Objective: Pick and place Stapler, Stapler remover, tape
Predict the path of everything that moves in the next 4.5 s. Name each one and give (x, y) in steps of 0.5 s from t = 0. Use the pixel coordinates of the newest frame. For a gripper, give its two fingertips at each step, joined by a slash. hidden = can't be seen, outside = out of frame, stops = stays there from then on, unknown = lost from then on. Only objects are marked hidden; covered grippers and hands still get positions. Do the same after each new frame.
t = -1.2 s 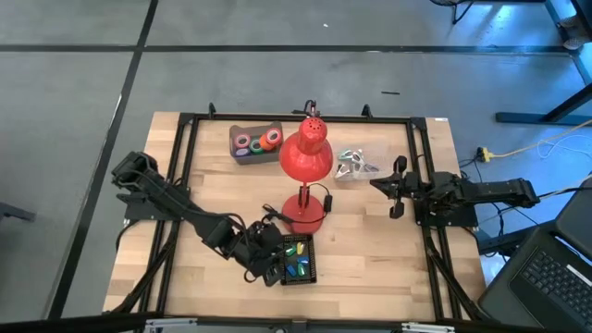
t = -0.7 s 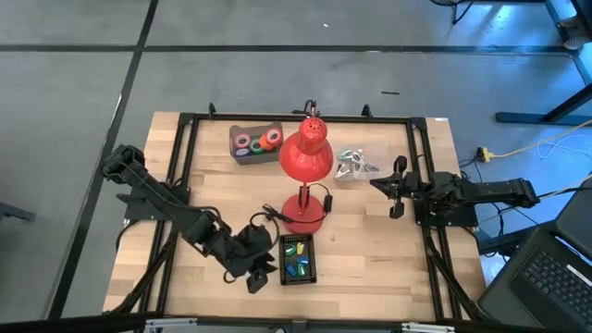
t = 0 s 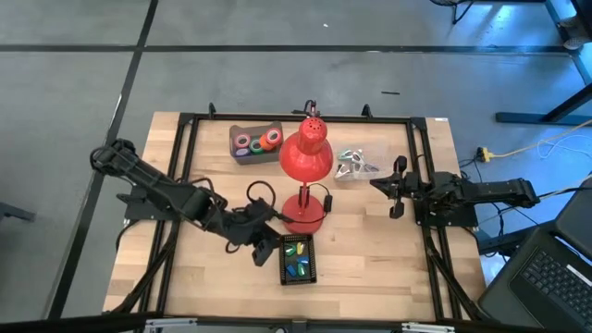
robot's left gripper: (280, 236)/(284, 243) (293, 204)/(294, 215) (267, 203)/(266, 214) (242, 199)/(240, 209) (230, 187)/(229, 197) stops

